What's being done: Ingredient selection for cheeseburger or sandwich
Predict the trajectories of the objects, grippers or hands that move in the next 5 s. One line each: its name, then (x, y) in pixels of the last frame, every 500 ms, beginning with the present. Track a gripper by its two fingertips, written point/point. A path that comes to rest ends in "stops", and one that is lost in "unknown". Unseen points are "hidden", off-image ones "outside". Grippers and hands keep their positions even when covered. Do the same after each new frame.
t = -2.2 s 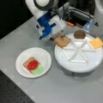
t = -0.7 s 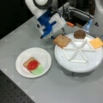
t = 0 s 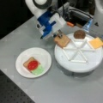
slice of toy bread: (62, 41) (62, 40) (58, 36) (55, 32) (48, 35) (35, 49) (27, 59) (27, 60) (28, 61) (28, 61) (30, 61)
gripper: (59, 39)/(61, 37) (60, 38)/(61, 37) (59, 33)/(60, 32) (56, 25)/(57, 24) (48, 30)/(49, 30) (35, 46)/(36, 46) (25, 57)/(26, 57) (26, 57)/(27, 57) (26, 58)/(27, 58) (26, 58)/(27, 58) (28, 58)/(29, 58)

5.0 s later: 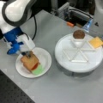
slice of toy bread: (30, 61) (33, 61) (34, 62) (34, 61) (33, 62) (33, 62) (39, 67) stops
gripper: (28, 58)/(29, 58) (31, 58)/(32, 58) (33, 59)/(34, 59) (33, 58)/(33, 58) (32, 58)/(33, 58) (31, 59)/(32, 59) (31, 59)/(33, 59) (29, 59)/(35, 59) (23, 48)/(31, 46) (25, 41)/(35, 42) (38, 35)/(50, 41)

